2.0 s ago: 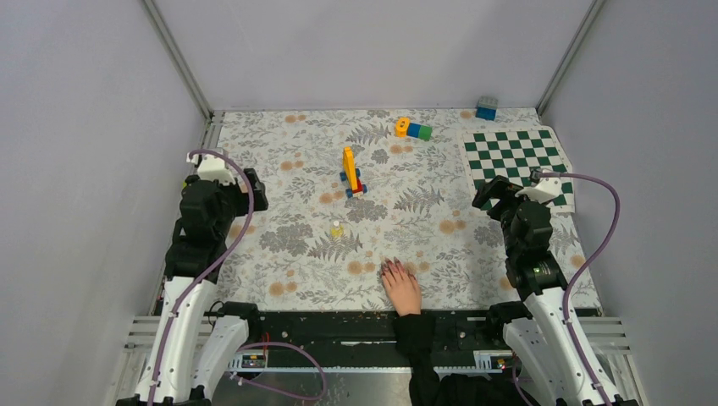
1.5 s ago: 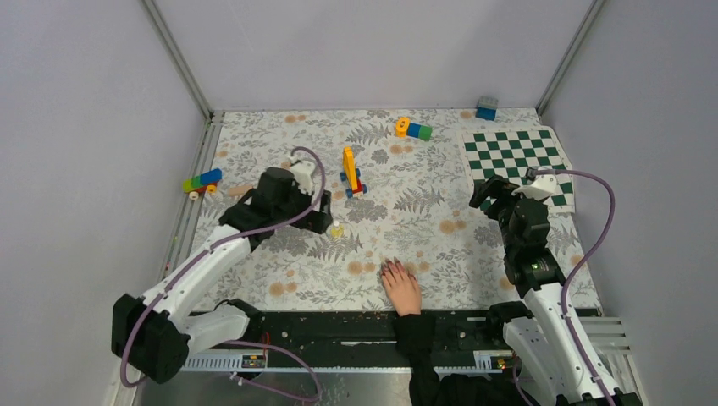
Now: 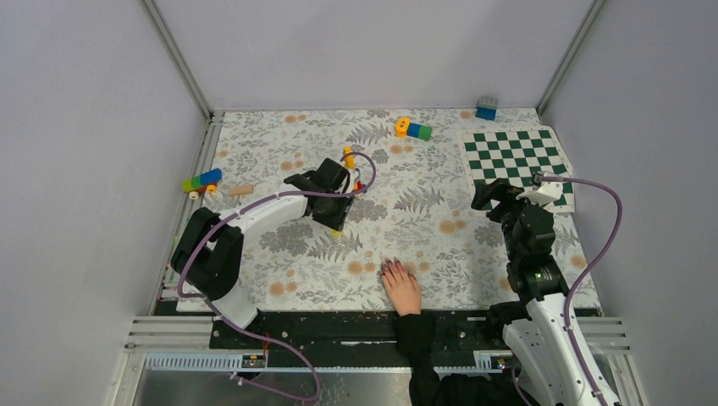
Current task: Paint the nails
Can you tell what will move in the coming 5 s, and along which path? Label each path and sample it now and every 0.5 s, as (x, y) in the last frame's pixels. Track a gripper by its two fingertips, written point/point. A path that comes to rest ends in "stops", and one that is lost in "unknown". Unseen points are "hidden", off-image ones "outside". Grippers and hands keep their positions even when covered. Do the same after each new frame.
yellow nail polish bottle with white cap: (337, 230) (337, 230) (347, 229) (358, 229) (361, 233) (362, 236) (362, 236) (362, 235) (361, 229) (361, 220) (362, 203)
robot's left gripper: (332, 224)/(341, 228) (336, 225)/(338, 226) (346, 216)/(349, 218) (352, 223)/(354, 226) (356, 230)/(357, 233) (357, 230)/(359, 232) (358, 231)/(360, 233) (359, 230)/(361, 232) (360, 223)/(362, 225) (344, 205)/(364, 214) (327, 185)/(343, 206)
robot's right gripper: (479, 182)/(509, 192) (478, 182)/(508, 192) (442, 190)/(469, 185) (382, 228)/(391, 208) (369, 241)/(376, 219) (361, 250)/(367, 229) (357, 248)/(361, 237) (356, 245)/(359, 238) (357, 236)/(362, 229) (357, 225)/(363, 220) (359, 211)/(364, 206)

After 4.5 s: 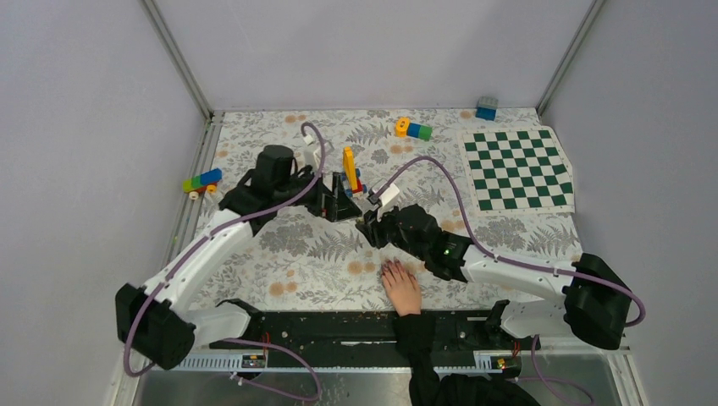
yellow nail polish bottle with white cap: (361, 220) (362, 202) (337, 201) (342, 207) (349, 214) (349, 215) (348, 214) (348, 211) (349, 208) (353, 202) (360, 200)
robot's left gripper: (341, 202)/(361, 211) (330, 186)/(344, 208) (342, 191)/(344, 217) (345, 192)/(345, 215) (347, 196)/(348, 214) (352, 206)/(353, 210) (352, 205)/(352, 208) (351, 203)/(353, 205) (351, 200)/(353, 201) (340, 193)/(356, 199) (320, 179)/(338, 199)
robot's right gripper: (357, 224)/(363, 218) (356, 213)/(360, 208) (333, 218)/(330, 214) (345, 223)/(345, 217) (343, 229)/(343, 223) (342, 230)/(342, 224) (340, 228)/(342, 222) (341, 224)/(345, 218) (343, 217)/(349, 212) (340, 211)/(347, 206) (357, 203)/(363, 198)

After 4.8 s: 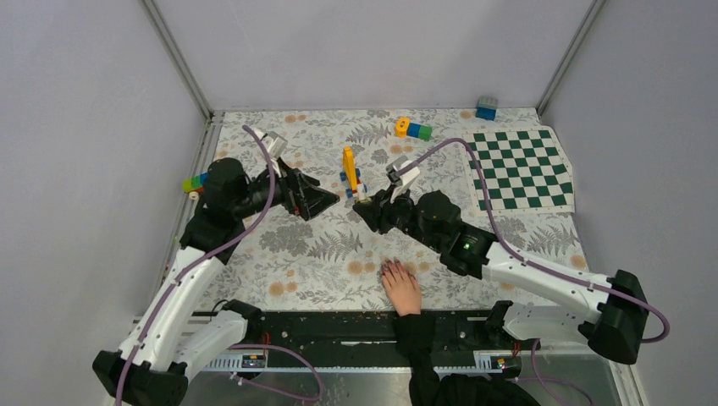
yellow nail polish bottle with white cap: (362, 197) (356, 206) (346, 209) (340, 214) (341, 217) (341, 219) (340, 213) (340, 206) (342, 200) hidden (369, 182)
robot's left gripper: (320, 182)/(339, 196) (336, 188)/(341, 213) (347, 198)/(344, 222) (349, 209)/(348, 222) (349, 204)/(348, 216) (349, 206)/(348, 212) (349, 206)/(349, 209) (345, 193)/(347, 195) (342, 190)/(344, 191) (329, 182)/(349, 191) (320, 180)/(338, 196)
robot's right gripper: (354, 205)/(361, 200) (349, 220)/(350, 213) (340, 227)/(340, 220) (334, 230)/(334, 224) (334, 233)/(334, 227) (334, 235)/(334, 229) (332, 230)/(333, 223) (332, 212)/(338, 207) (331, 206)/(339, 201) (343, 196)/(351, 191) (369, 181)/(377, 177)

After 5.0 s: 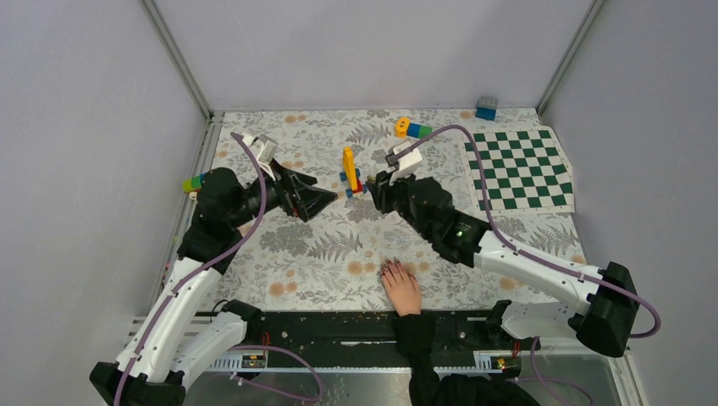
yellow nail polish bottle with white cap: (370, 181) (352, 206) (348, 212) (343, 213) (344, 217) (343, 215) (339, 209) (337, 202) hidden (350, 181) (339, 195)
robot's left gripper: (317, 179)/(337, 193) (335, 190)/(341, 216) (342, 200)/(341, 225) (345, 206)/(345, 219) (347, 207)/(346, 213) (347, 206)/(347, 210) (344, 199)/(345, 202) (339, 192)/(342, 194) (329, 182)/(343, 192) (313, 176)/(332, 195) (335, 188)/(338, 206)
robot's right gripper: (367, 182)/(375, 178) (348, 219)/(350, 212) (344, 228)/(343, 222) (340, 230)/(340, 224) (339, 233)/(339, 226) (337, 230)/(338, 223) (333, 221)/(337, 214) (332, 210)/(338, 204) (331, 204)/(338, 198) (342, 191)/(348, 185) (330, 210)/(331, 204)

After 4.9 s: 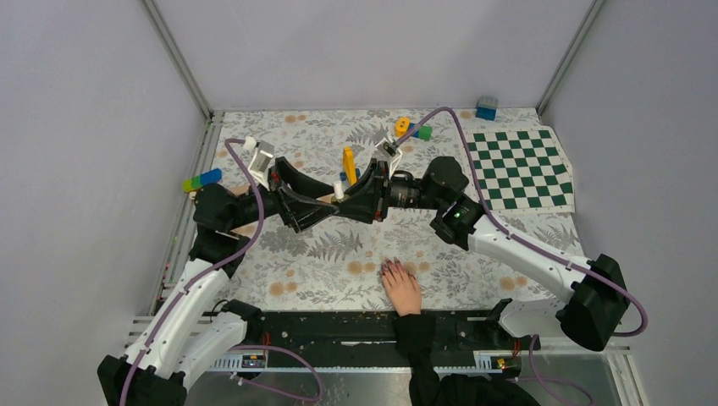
robot's left gripper: (335, 188)/(338, 205) (334, 192)/(335, 208) (339, 193)/(341, 205) (345, 202)/(345, 205) (346, 199)/(346, 201) (345, 199)/(346, 201) (344, 198)/(344, 201) (341, 194)/(341, 197) (341, 194)/(341, 196) (340, 192)/(341, 194) (333, 186)/(335, 187)

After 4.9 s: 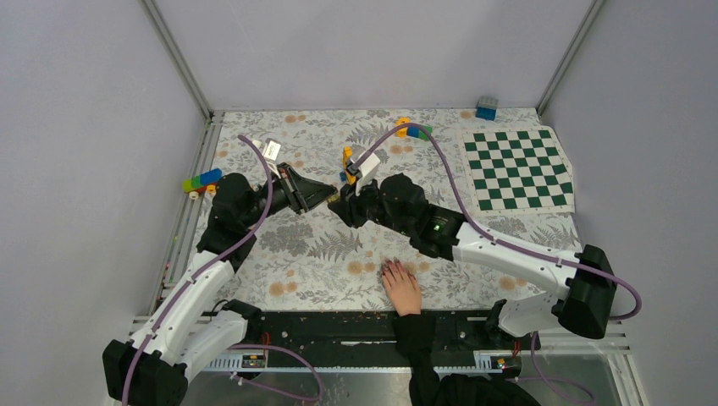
yellow nail polish bottle with white cap: (334, 196) (336, 194) (339, 202) (342, 209) (345, 216) (342, 215) (343, 218) (344, 213) (345, 206) hidden hidden
robot's left gripper: (334, 187)/(336, 188) (329, 184)/(337, 186) (312, 181)/(330, 188) (321, 181)/(329, 210) (331, 190)/(330, 216) (340, 199)/(337, 220) (344, 206)/(343, 213) (345, 203)/(345, 207) (346, 192)/(347, 194) (342, 190)/(344, 190) (339, 186)/(341, 186)
robot's right gripper: (330, 203)/(336, 197) (330, 197)/(337, 191) (363, 175)/(372, 170) (351, 211)/(353, 204) (345, 230)/(344, 223) (342, 230)/(340, 223) (341, 231)/(340, 225) (341, 227)/(340, 221) (342, 214)/(346, 208) (340, 209)/(347, 203) (338, 204)/(345, 198)

